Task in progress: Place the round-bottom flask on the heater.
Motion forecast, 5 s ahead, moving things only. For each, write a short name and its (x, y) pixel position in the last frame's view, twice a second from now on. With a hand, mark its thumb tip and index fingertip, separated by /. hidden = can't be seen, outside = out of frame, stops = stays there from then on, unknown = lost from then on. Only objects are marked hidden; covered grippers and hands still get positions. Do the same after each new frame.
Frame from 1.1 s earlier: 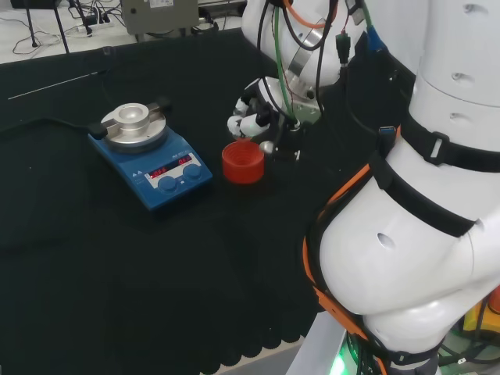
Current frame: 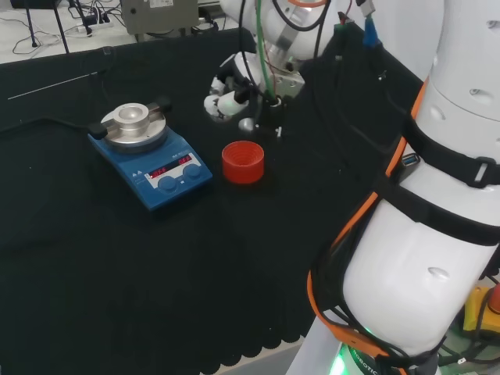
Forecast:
clear glass round-bottom flask: (220, 110) (193, 102) (167, 94) (141, 86) (137, 91) (133, 98) (132, 102) (132, 104) (132, 106) (131, 109) (132, 110)
white five-fingered robot hand: (212, 109)/(217, 95) (185, 101)/(190, 86) (158, 92)/(163, 77) (131, 84)/(136, 69) (128, 88)/(133, 73) (122, 96)/(126, 81) (121, 100)/(125, 85) (121, 102)/(125, 87) (121, 104)/(125, 89) (120, 106)/(124, 91) (119, 103)/(120, 82)

